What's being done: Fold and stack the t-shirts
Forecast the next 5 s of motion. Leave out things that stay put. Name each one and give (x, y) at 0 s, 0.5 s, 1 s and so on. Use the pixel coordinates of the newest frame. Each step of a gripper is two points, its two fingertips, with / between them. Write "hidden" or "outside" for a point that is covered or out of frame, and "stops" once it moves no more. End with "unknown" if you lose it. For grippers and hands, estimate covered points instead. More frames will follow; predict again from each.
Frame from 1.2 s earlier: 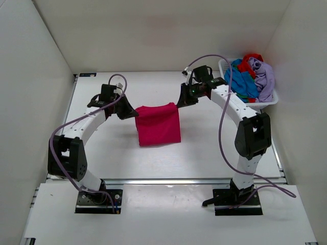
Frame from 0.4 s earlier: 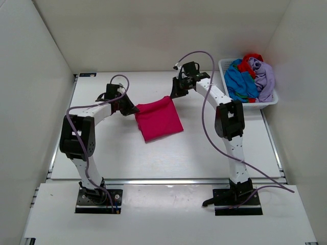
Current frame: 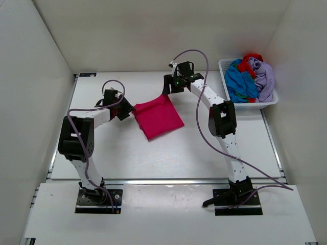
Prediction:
folded crimson t-shirt: (158, 117) (158, 117) (158, 117) (158, 117) (158, 117) (156, 116) (146, 113) (131, 99) (115, 91) (102, 90) (99, 89)
robot's left gripper: (128, 114)/(135, 107) (131, 114)/(139, 109) (137, 115)/(143, 109) (131, 113)/(137, 106) (136, 121)/(146, 117) (145, 119)/(147, 119) (132, 114)/(133, 114) (117, 93)/(118, 93) (100, 91)/(101, 90) (84, 90)/(85, 90) (79, 87)/(84, 86)
robot's right gripper: (163, 93)/(170, 92) (169, 82)/(179, 80) (179, 106)/(181, 106) (180, 109)/(182, 109) (183, 112)/(185, 111) (187, 113)/(189, 112) (191, 108)/(194, 108) (197, 103)/(200, 103) (201, 103)/(204, 102) (196, 105)/(200, 104) (190, 103)/(193, 102)

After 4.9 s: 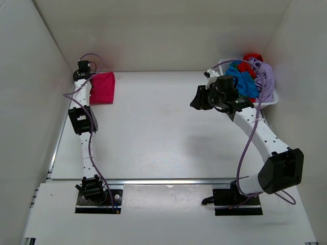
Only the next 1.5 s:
robot's left gripper: (82, 88)/(83, 87) (70, 88)/(82, 86) (64, 75)/(78, 73) (83, 92)/(100, 91)
robot's right gripper: (190, 104)/(194, 104) (188, 104)/(195, 103) (194, 106)/(210, 105) (208, 114)/(225, 114)

